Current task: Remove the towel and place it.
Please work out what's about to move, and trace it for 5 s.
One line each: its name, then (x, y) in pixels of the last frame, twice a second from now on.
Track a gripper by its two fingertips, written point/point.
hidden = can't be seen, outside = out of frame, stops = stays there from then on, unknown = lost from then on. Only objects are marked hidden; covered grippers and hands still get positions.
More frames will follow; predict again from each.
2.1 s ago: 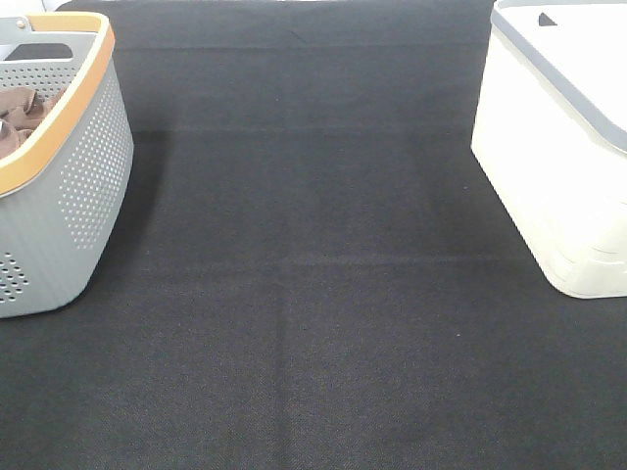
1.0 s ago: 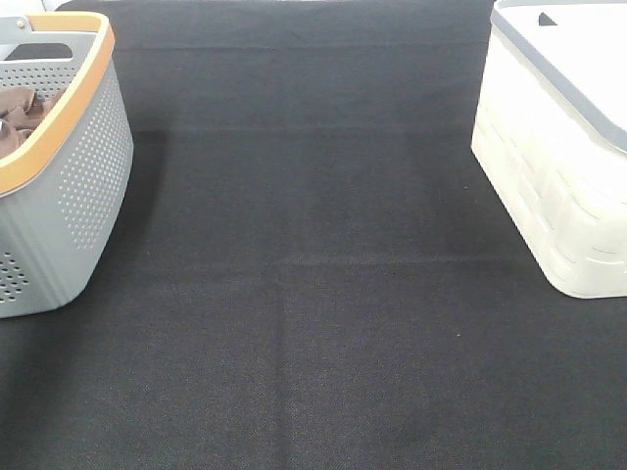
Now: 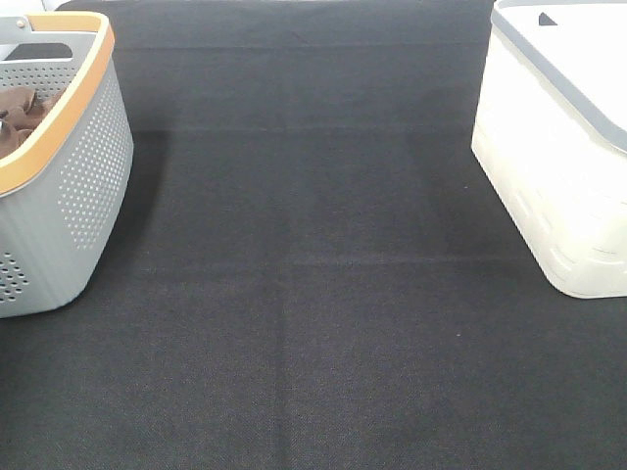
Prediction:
brown towel: (10, 133) (10, 133) (10, 133) (10, 132) (13, 118) (17, 82) (94, 37) (189, 39) (283, 59) (350, 82) (351, 83)
right gripper: outside outside outside outside outside outside outside outside outside (338, 73)/(388, 42) (315, 93)/(363, 54)

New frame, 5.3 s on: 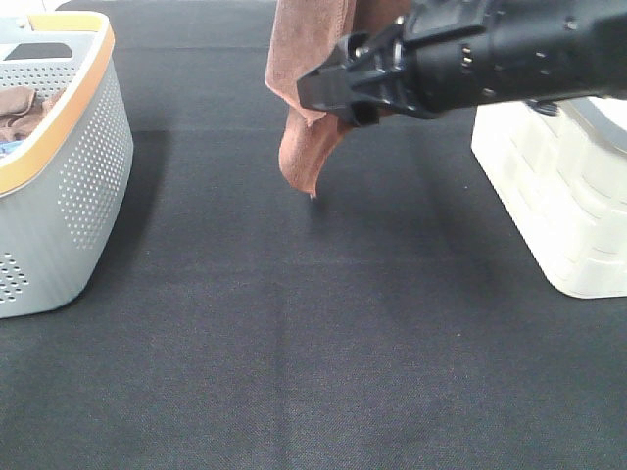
brown towel: (335, 72) (350, 98) (320, 113) (327, 126) (328, 107) (329, 88) (330, 84) (326, 138) (314, 180) (315, 221) (315, 238)
left gripper: outside outside outside outside outside outside (216, 17)/(222, 17) (195, 123)/(202, 121) (177, 217)/(185, 215) (176, 291)/(184, 290) (151, 254)/(185, 262)
right gripper: (301, 92)/(345, 53) (306, 85)/(337, 58) (332, 104)/(342, 99) (417, 99)/(423, 101) (418, 68)/(424, 69) (419, 37)/(425, 37) (422, 39)/(428, 39) (422, 121)/(429, 121) (419, 180)/(425, 180) (435, 263)/(442, 263) (439, 246)/(473, 240)

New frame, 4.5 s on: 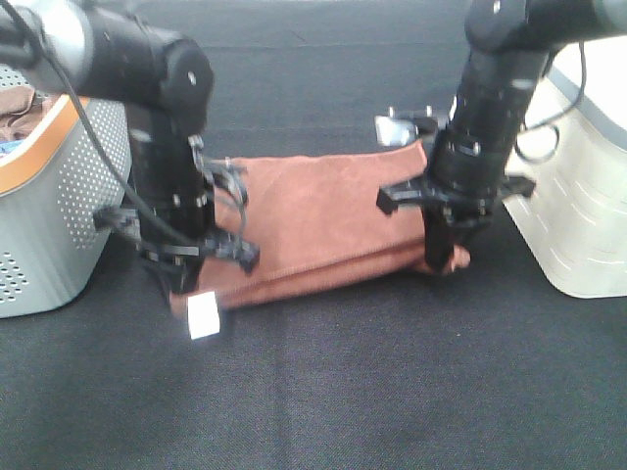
brown towel: (315, 223) (315, 239) (314, 256) (313, 266) stops
left gripper: (176, 296)/(184, 295) (149, 251)/(185, 260) (122, 206)/(186, 226) (67, 122)/(147, 145) (0, 24)/(75, 42) outside outside outside outside outside outside
right gripper: (436, 268)/(443, 268) (439, 244)/(475, 239) (442, 220)/(508, 209) (472, 177)/(563, 162) (522, 130)/(623, 114) outside outside outside outside outside outside

